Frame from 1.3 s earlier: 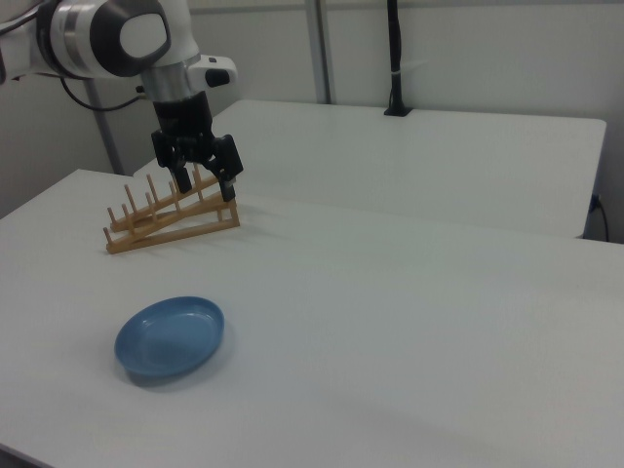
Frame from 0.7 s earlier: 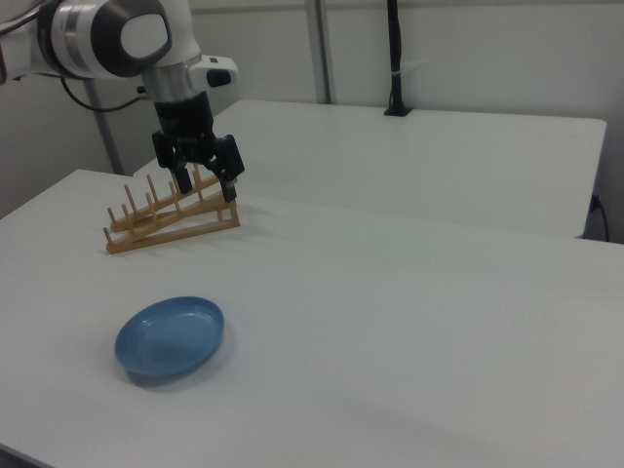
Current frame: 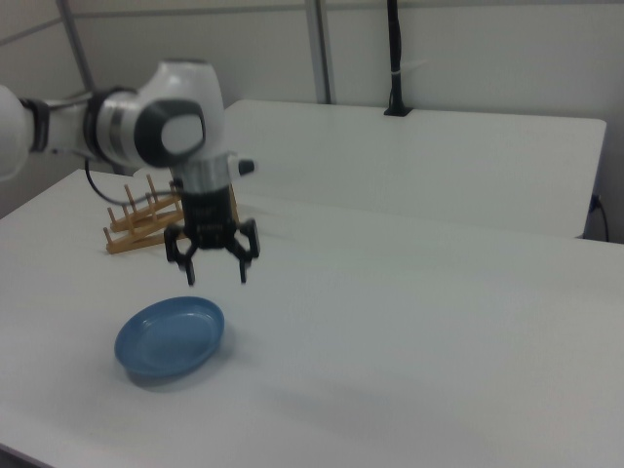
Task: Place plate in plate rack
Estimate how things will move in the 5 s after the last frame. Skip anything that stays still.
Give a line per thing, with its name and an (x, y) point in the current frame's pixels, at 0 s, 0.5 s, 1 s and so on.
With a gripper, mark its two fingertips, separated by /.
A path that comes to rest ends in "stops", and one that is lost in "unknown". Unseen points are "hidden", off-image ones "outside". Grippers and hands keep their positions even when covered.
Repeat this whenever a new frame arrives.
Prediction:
blue plate: (170, 337) (170, 337) (171, 338) (175, 323) (186, 273) (172, 196) (158, 125) (161, 142) (164, 159) (166, 172) (168, 178)
gripper: (244, 278)/(195, 281) (245, 320)/(208, 324) (234, 337)/(216, 338) (230, 327)/(226, 327) (233, 257)/(231, 257) (198, 167)/(196, 167) (173, 122)/(171, 122) (161, 141)/(160, 141) (170, 148)/(169, 148) (168, 160)/(162, 162) (162, 138)/(143, 140)

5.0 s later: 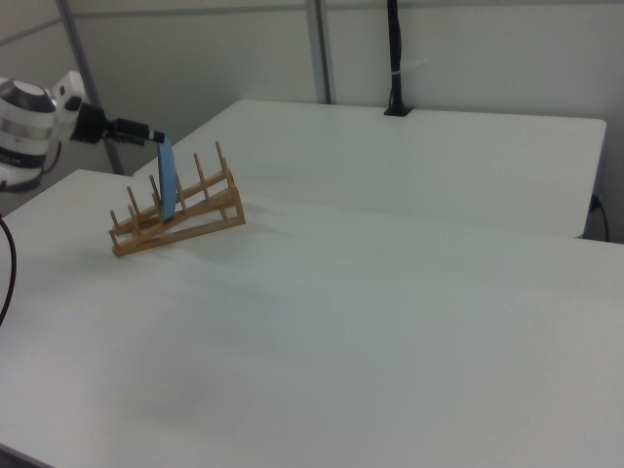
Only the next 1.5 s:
gripper: (164, 141)/(146, 143) (156, 131)/(131, 130) (189, 158)/(153, 153) (216, 205)/(179, 198)

